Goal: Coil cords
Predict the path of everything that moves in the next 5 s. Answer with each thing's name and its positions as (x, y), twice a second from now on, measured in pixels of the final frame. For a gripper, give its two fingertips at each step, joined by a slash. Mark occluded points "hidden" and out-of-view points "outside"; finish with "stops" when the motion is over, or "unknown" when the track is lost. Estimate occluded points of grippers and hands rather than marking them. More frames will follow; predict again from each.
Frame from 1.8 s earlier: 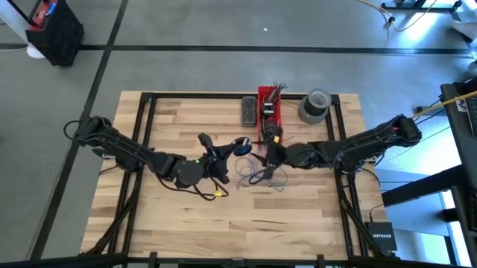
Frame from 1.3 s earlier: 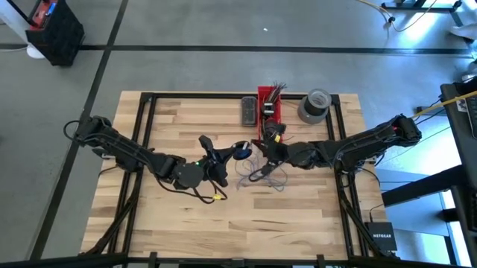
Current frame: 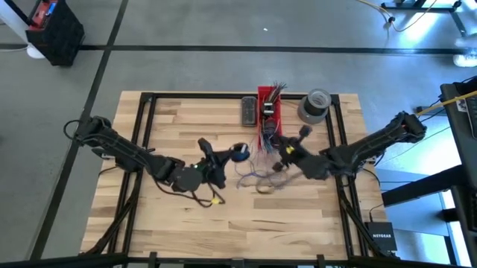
small black wire spool: (240, 153) (241, 143) (238, 150) (221, 118) (221, 117) (233, 132) (239, 141) (240, 141) (240, 140) (231, 147) (230, 125)
robot's left gripper: (234, 151)/(234, 151) (234, 132)/(234, 132) (232, 148)/(232, 148) (216, 121)/(217, 121) (215, 118)/(215, 118) (230, 132)/(230, 132) (233, 139)/(233, 139) (232, 138)/(233, 138) (234, 141)/(234, 141) (225, 146)/(225, 147) (224, 125)/(224, 126)
robot's right gripper: (273, 132)/(273, 132) (253, 172)/(253, 172) (287, 122)/(287, 122) (275, 160)/(275, 160) (275, 153)/(278, 145) (256, 149)/(260, 139) (247, 150)/(250, 141) (248, 150)/(248, 149) (246, 156)/(246, 156) (274, 127)/(275, 127) (255, 175)/(255, 175)

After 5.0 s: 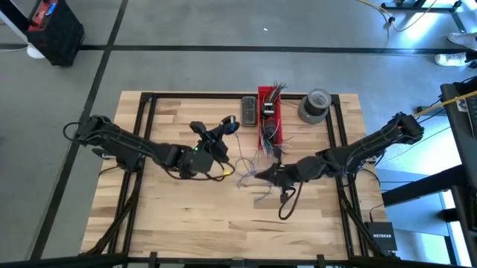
small black wire spool: (230, 125) (230, 124) (231, 130) (231, 132) (231, 132) (232, 132) (233, 136) (236, 146) (232, 134) (231, 126) (227, 142)
robot's left gripper: (224, 125)/(224, 126) (223, 124)/(223, 125) (225, 130)/(225, 130) (225, 131)/(225, 132) (225, 131)/(225, 132) (227, 133)/(227, 133) (227, 129)/(227, 129) (228, 145)/(229, 145) (225, 141)/(225, 142) (224, 123)/(224, 124) (220, 140)/(220, 140)
robot's right gripper: (255, 175)/(255, 175) (248, 166)/(248, 166) (254, 157)/(254, 156) (252, 168)/(252, 158) (237, 156)/(239, 146) (238, 152)/(238, 151) (234, 170)/(234, 169) (251, 140)/(251, 139) (261, 144)/(261, 144) (239, 183)/(239, 182) (263, 140)/(263, 139)

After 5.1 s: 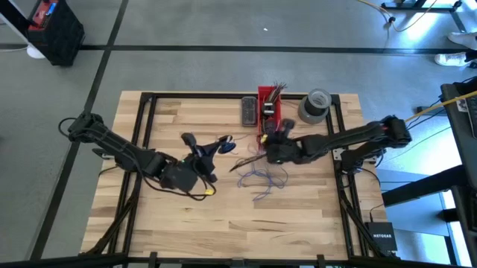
small black wire spool: (226, 144) (220, 127) (224, 126) (224, 139) (222, 146) (223, 150) (225, 153) (228, 153) (233, 146) (236, 141) (229, 143)
robot's left gripper: (219, 141)/(219, 142) (214, 127)/(214, 127) (217, 121)/(217, 122) (218, 141)/(219, 141) (218, 146)/(219, 146) (218, 144)/(218, 145) (220, 145)/(220, 146) (222, 151)/(222, 151) (222, 150)/(222, 151) (232, 137)/(232, 137) (221, 143)/(221, 143)
robot's right gripper: (268, 135)/(268, 135) (267, 144)/(267, 143) (246, 185)/(246, 184) (283, 138)/(283, 137) (285, 132)/(286, 131) (266, 162)/(267, 153) (244, 161)/(245, 152) (236, 157)/(237, 149) (239, 155)/(239, 155) (234, 173)/(233, 172) (254, 138)/(254, 137)

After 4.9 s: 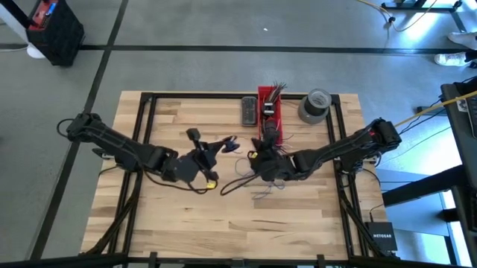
small black wire spool: (230, 144) (224, 134) (221, 131) (219, 129) (218, 130) (221, 138) (215, 133) (203, 120) (195, 114) (191, 113) (198, 117)
robot's left gripper: (223, 141)/(223, 141) (217, 132)/(217, 132) (222, 134)/(222, 135) (214, 136)/(214, 137) (210, 122)/(210, 122) (215, 128)/(215, 128) (208, 134)/(208, 134) (200, 118)/(200, 118) (195, 109)/(195, 109) (189, 107)/(189, 107) (192, 111)/(192, 111)
robot's right gripper: (251, 141)/(251, 141) (245, 156)/(245, 156) (248, 153)/(248, 153) (262, 141)/(262, 141) (244, 185)/(244, 185) (257, 156)/(257, 156) (285, 122)/(286, 121) (291, 136)/(291, 135) (262, 179)/(262, 179) (260, 198)/(260, 197) (259, 181)/(259, 173)

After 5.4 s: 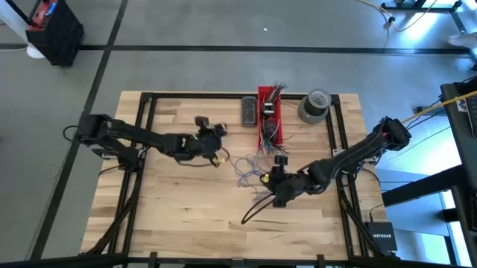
robot's left gripper: (215, 127)/(215, 128) (219, 140)/(219, 142) (216, 146)/(216, 155) (202, 143)/(202, 150) (194, 139)/(195, 146) (188, 143)/(189, 149) stops
robot's right gripper: (263, 184)/(263, 175) (264, 184)/(265, 176) (262, 182)/(263, 174) (275, 157)/(277, 149) (289, 149)/(290, 141) (294, 146)/(294, 146) stops

